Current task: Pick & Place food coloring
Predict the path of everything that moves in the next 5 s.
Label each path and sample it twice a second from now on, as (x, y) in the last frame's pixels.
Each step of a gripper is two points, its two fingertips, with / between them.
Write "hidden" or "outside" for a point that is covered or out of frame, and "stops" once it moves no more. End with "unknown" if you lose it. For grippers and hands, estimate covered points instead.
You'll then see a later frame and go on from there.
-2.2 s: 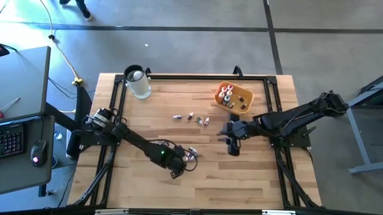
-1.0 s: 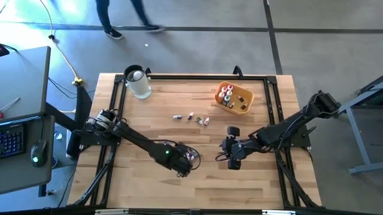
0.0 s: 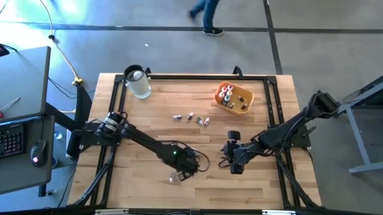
robot's left gripper: (180, 159)/(182, 164) (176, 163)/(178, 170) (174, 171)/(173, 178) (175, 172)/(171, 178) (176, 175)/(173, 181) (176, 175)/(173, 182) (174, 177)/(171, 184) (178, 171)/(178, 174) (225, 122)/(225, 124) (237, 101)/(238, 104) (236, 97)/(238, 103)
robot's right gripper: (221, 157)/(221, 152) (221, 157)/(221, 152) (221, 157)/(221, 152) (221, 157)/(221, 152) (221, 157)/(221, 152) (221, 158)/(221, 152) (221, 158)/(221, 152) (228, 165)/(227, 160) (252, 151)/(253, 146) stops

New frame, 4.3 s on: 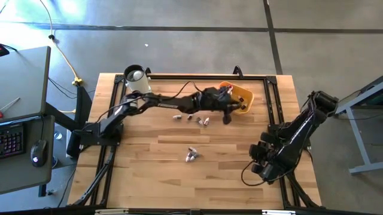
dark food coloring bottle: (193, 157) (193, 157) (193, 157) (193, 157) (193, 157) (196, 152) hidden hidden hidden hidden (235, 108)
robot's left gripper: (241, 107)/(241, 109) (235, 98)/(237, 102) (226, 89)/(228, 96) (186, 90)/(189, 98) (181, 93)/(183, 101) (180, 93)/(182, 101) (180, 93)/(182, 101) (180, 93)/(182, 101) (180, 94)/(182, 101) (179, 94)/(181, 101) (171, 100)/(174, 107)
robot's right gripper: (251, 151)/(253, 146) (252, 152)/(253, 147) (235, 150)/(236, 145) (200, 163)/(198, 157) (196, 158)/(195, 154) (197, 157)/(196, 155) (231, 110)/(232, 108) (242, 103)/(243, 101) (238, 104)/(240, 100) (225, 112)/(227, 108) (206, 131)/(205, 125)

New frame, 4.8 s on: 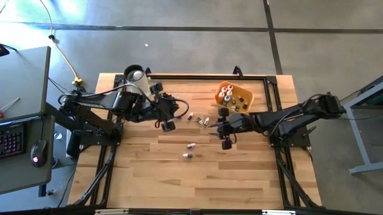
red-brown food coloring bottle: (206, 122) (206, 122) (206, 122) (206, 122) (206, 122) hidden hidden hidden (241, 100) stops
robot's left gripper: (176, 99)/(179, 106) (164, 105)/(167, 111) (163, 116)/(167, 121) (174, 126)/(177, 132) (174, 126)/(177, 132) (176, 130)/(178, 136) (178, 132)/(181, 138) (182, 142)/(184, 147) (187, 152)/(188, 158) (188, 152)/(189, 158) (189, 153)/(190, 154)
robot's right gripper: (209, 132)/(208, 128) (203, 131)/(202, 125) (207, 126)/(206, 121) (208, 126)/(206, 121) (207, 126)/(206, 124) (223, 112)/(223, 110) (237, 102)/(238, 99) (221, 108)/(223, 103) (214, 124)/(214, 119) (214, 130)/(214, 125) (215, 133)/(216, 128)

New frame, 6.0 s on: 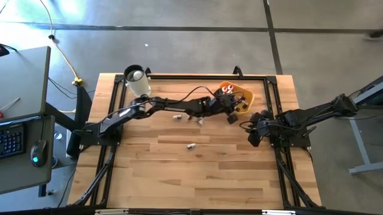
robot's left gripper: (235, 102)/(236, 104) (234, 99)/(237, 103) (223, 91)/(226, 97) (186, 94)/(189, 100) (163, 110)/(165, 114) (163, 124)/(165, 128) (168, 127)/(170, 130) (174, 135)/(176, 138) (175, 136)/(177, 139) (176, 141)/(178, 145) (176, 141)/(178, 145)
robot's right gripper: (246, 131)/(248, 127) (245, 131)/(246, 128) (233, 127)/(234, 122) (209, 147)/(208, 142) (191, 150)/(190, 146) (189, 149)/(188, 145) (189, 146)/(188, 142) (191, 138)/(191, 136) (233, 103)/(234, 101) stops

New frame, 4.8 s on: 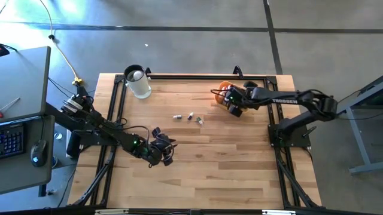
green food coloring bottle: (200, 121) (200, 121) (200, 121) (200, 121) (200, 121) (200, 121) (200, 121) hidden hidden hidden (239, 105)
robot's left gripper: (176, 141)/(178, 145) (176, 141)/(178, 145) (176, 140)/(178, 144) (176, 138)/(178, 142) (176, 138)/(178, 142) (176, 138)/(178, 142) (176, 138)/(178, 142) (176, 139)/(178, 142) (176, 139)/(178, 142) (175, 137)/(177, 141) (178, 119)/(180, 124)
robot's right gripper: (238, 98)/(239, 96) (235, 102)/(237, 99) (237, 103)/(238, 100) (204, 119)/(205, 115) (197, 122)/(199, 118) (199, 123)/(201, 120) (200, 124)/(200, 123) (230, 108)/(231, 107) (240, 103)/(243, 101) (211, 115)/(212, 111) (204, 130)/(205, 125)

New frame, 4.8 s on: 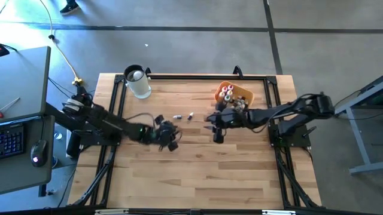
blue food coloring bottle: (177, 117) hidden hidden hidden hidden hidden hidden (239, 108) stops
robot's left gripper: (178, 127)/(180, 130) (177, 114)/(180, 121) (179, 115)/(181, 121) (184, 119)/(185, 120) (223, 107)/(224, 109) (241, 99)/(242, 102) (236, 89)/(238, 95) (185, 78)/(189, 85) (155, 94)/(160, 99) (162, 118)/(166, 122) (162, 120)/(165, 125)
robot's right gripper: (204, 126)/(205, 122) (204, 130)/(204, 125) (205, 133)/(206, 129) (233, 146)/(235, 142) (253, 124)/(257, 121) (252, 125)/(256, 122) (246, 127)/(249, 123) (226, 133)/(227, 129) (204, 133)/(204, 128) (190, 125)/(189, 121) (192, 121)/(190, 117)

